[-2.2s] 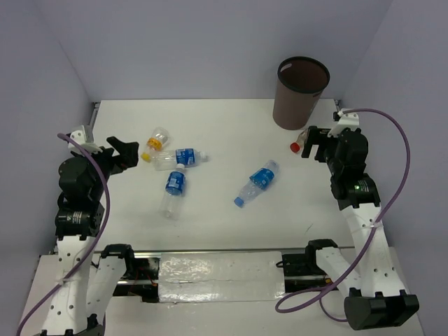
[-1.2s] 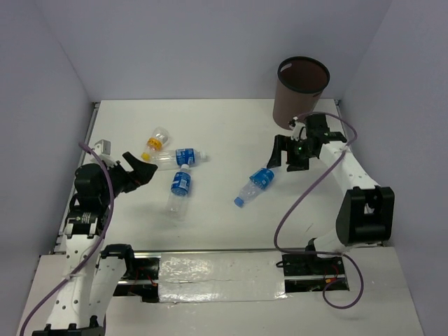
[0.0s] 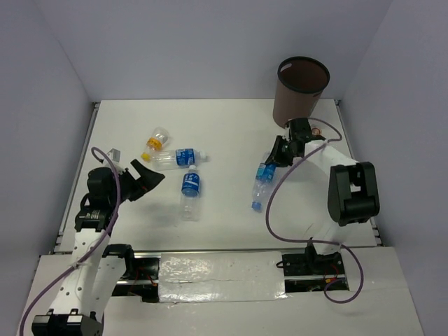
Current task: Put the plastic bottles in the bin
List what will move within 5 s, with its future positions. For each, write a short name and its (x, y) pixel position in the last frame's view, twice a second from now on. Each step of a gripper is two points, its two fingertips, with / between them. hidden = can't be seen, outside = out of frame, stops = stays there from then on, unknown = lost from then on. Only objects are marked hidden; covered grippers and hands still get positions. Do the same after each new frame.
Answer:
clear bottle with blue cap and blue label: (264, 181) (286, 82) (302, 60) (305, 89) (305, 90) (305, 90) (305, 90) hidden hidden (305, 90) (305, 90)
clear bottle with white cap and blue label: (190, 193) (190, 193) (190, 193) (190, 192) (212, 180) (234, 170) (244, 168) (256, 145) (273, 108) (298, 65) (300, 71)
robot's left gripper: (148, 185)/(163, 175) (163, 195)/(180, 188) (169, 201)/(189, 195) (179, 198)/(199, 195) (195, 194)/(211, 194) (228, 177)/(240, 180) (239, 175)/(249, 179) (238, 176)/(249, 180) (207, 154)/(225, 157) (182, 170)/(203, 171) (178, 171)/(200, 174)
robot's right gripper: (266, 163)/(270, 165) (291, 59)/(296, 57) (300, 41)/(316, 40) (287, 57)/(312, 48) (265, 130)/(280, 118) (244, 153)/(259, 153) (238, 151)/(253, 155) (238, 153)/(247, 156) (264, 96)/(277, 93) (296, 47)/(314, 44) (299, 42)/(324, 39)

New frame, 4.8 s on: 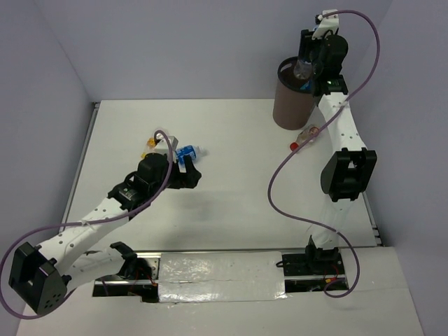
clear bottle with white cap and blue label: (305, 55) (293, 88) (295, 92) stops
clear bottle with white cap and blue label: (180, 157) (180, 157) (180, 164) (179, 161) (178, 165) (200, 160) (221, 163) (224, 162) (231, 148) (279, 77) (307, 51)
robot's left gripper: (179, 172)/(200, 174) (177, 161)/(199, 165) (179, 154)/(198, 163) (175, 149)/(193, 159) (171, 158)/(186, 165) (199, 161)/(210, 163) (223, 163)/(230, 165) (227, 164)/(233, 166) (220, 162)/(231, 163) (178, 144)/(196, 146) (161, 159)/(182, 158)
robot's right gripper: (302, 40)/(320, 38) (302, 42)/(328, 39) (270, 122)/(282, 106) (267, 154)/(276, 139) (262, 160)/(271, 147) (240, 165)/(252, 161) (224, 149)/(237, 154) (222, 149)/(230, 152) (225, 143)/(233, 143) (278, 59)/(292, 55) (303, 42)/(319, 39)

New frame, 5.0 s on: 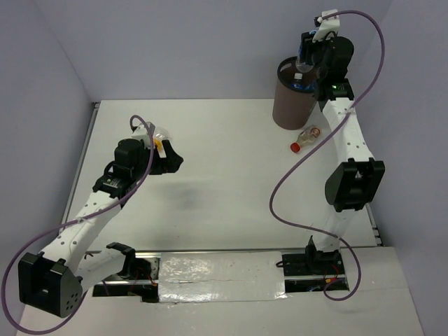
clear bottle with white cap and blue label: (307, 51) (303, 82) (301, 83) (301, 83) (301, 83) (301, 83) (301, 83) (301, 83) (301, 83) (299, 83) (294, 80)
small clear bottle with red cap: (306, 139) (306, 139) (306, 139) (306, 139) (306, 139) (306, 139) (309, 135) (328, 102) (327, 68) (324, 58) (316, 72)
robot's left gripper: (161, 159)/(182, 158) (154, 161)/(175, 159) (154, 161)/(175, 158) (155, 166)/(175, 162) (155, 168)/(175, 163) (157, 169)/(176, 164) (155, 168)/(175, 162) (154, 168)/(173, 163) (152, 166)/(171, 161) (151, 167)/(170, 162) (149, 163)/(169, 159)
robot's right gripper: (303, 42)/(319, 39) (301, 51)/(326, 47) (311, 80)/(336, 81) (303, 126)/(319, 137) (302, 132)/(316, 145) (307, 134)/(314, 141) (307, 137)/(316, 143) (332, 98)/(345, 98) (333, 56)/(348, 55) (327, 49)/(341, 48) (311, 56)/(336, 53)

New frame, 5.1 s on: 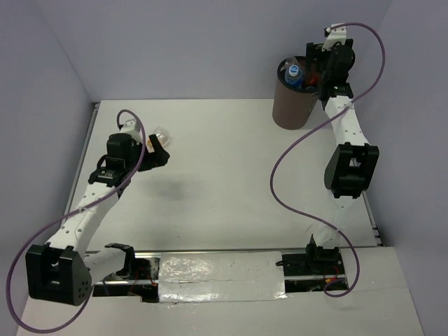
small clear bottle with red cap: (314, 76) hidden (313, 85) (313, 85) (313, 85) (313, 85) (313, 85) (313, 85) hidden hidden hidden
small clear bottle with yellow cap: (155, 144) (155, 144) (153, 144) (155, 148) (185, 152) (214, 156) (221, 159) (228, 144) (266, 73) (304, 38) hidden
robot's left gripper: (147, 159)/(168, 154) (138, 152)/(159, 149) (144, 145)/(162, 146) (154, 152)/(167, 152) (197, 160)/(204, 158) (216, 159)/(221, 159) (221, 163)/(226, 162) (217, 158)/(226, 157) (186, 141)/(199, 141) (174, 161)/(189, 160) (171, 163)/(186, 161)
robot's right gripper: (310, 55)/(336, 52) (284, 96)/(301, 82) (274, 146)/(284, 131) (257, 154)/(265, 142) (227, 141)/(242, 144) (214, 145)/(230, 150) (212, 146)/(226, 150) (214, 145)/(226, 145) (262, 57)/(280, 51) (302, 28)/(323, 30) (308, 39)/(330, 42)

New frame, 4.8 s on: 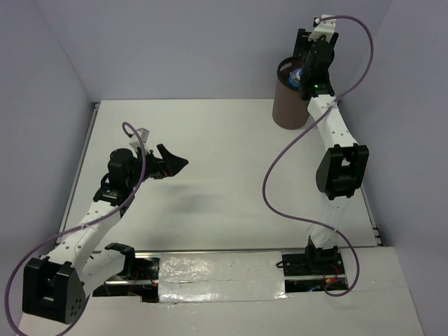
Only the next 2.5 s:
robot's left gripper: (172, 162)/(187, 160) (171, 163)/(186, 161) (166, 158)/(182, 157) (160, 152)/(177, 151) (157, 152)/(175, 152) (155, 154)/(173, 153)
robot's right gripper: (305, 38)/(325, 40) (309, 45)/(335, 49) (311, 47)/(337, 51) (297, 101)/(323, 98) (299, 142)/(325, 138) (302, 152)/(328, 149)

